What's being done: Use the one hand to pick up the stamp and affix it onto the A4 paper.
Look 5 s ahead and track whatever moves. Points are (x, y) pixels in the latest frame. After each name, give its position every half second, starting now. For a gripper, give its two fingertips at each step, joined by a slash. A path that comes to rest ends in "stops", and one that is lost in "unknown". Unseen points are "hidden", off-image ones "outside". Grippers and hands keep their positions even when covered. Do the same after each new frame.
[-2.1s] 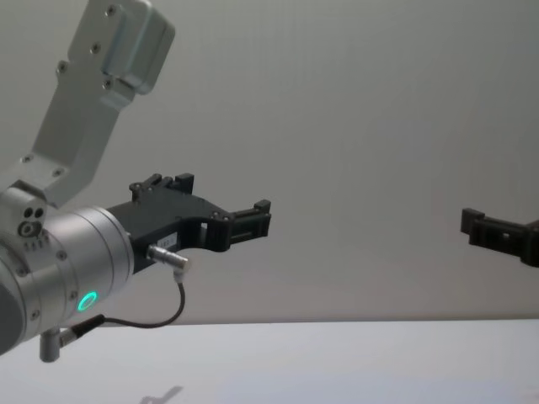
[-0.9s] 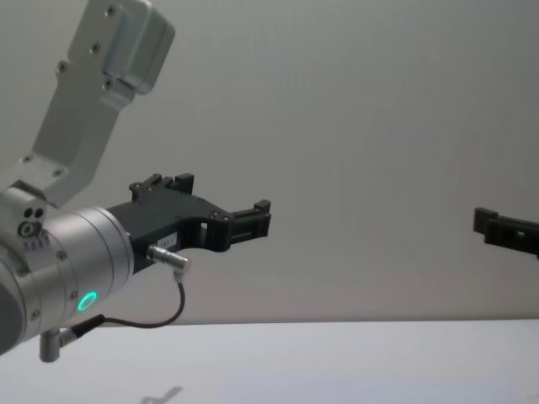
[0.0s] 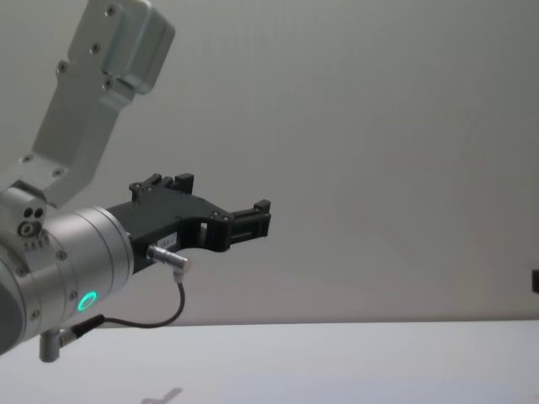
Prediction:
wooden stamp: hidden hidden hidden hidden hidden hidden hidden hidden (479, 343) (470, 356) (453, 376)
right gripper: (537, 281)/(537, 263) outside outside outside outside outside outside outside (461, 338)/(487, 334) (451, 351)/(477, 347) (435, 373)/(460, 367)

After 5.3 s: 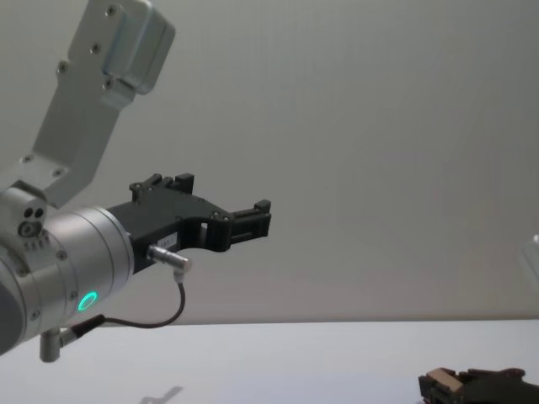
wooden stamp: (444, 389) (442, 391) (434, 373) (443, 315) (503, 341) (537, 357) hidden hidden hidden hidden hidden
right gripper: (424, 385)/(450, 380) (423, 389)/(448, 382) (415, 369)/(440, 363) (424, 309)/(450, 305) (491, 336)/(506, 331) (531, 352)/(537, 347) outside outside (537, 397)/(537, 380) (528, 381)/(537, 364) (523, 358)/(537, 341)

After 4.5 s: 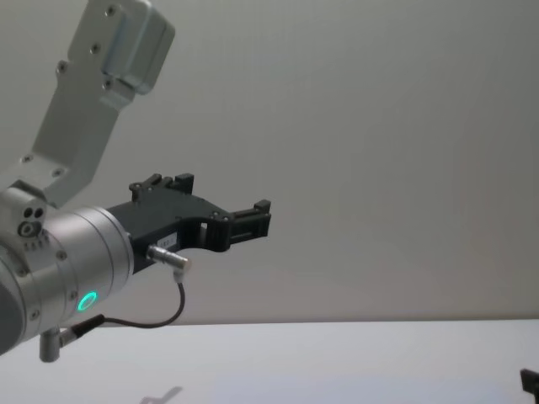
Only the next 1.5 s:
right gripper: (527, 380)/(537, 363) (523, 357)/(537, 340) (515, 339)/(537, 322) (488, 284)/(537, 268)

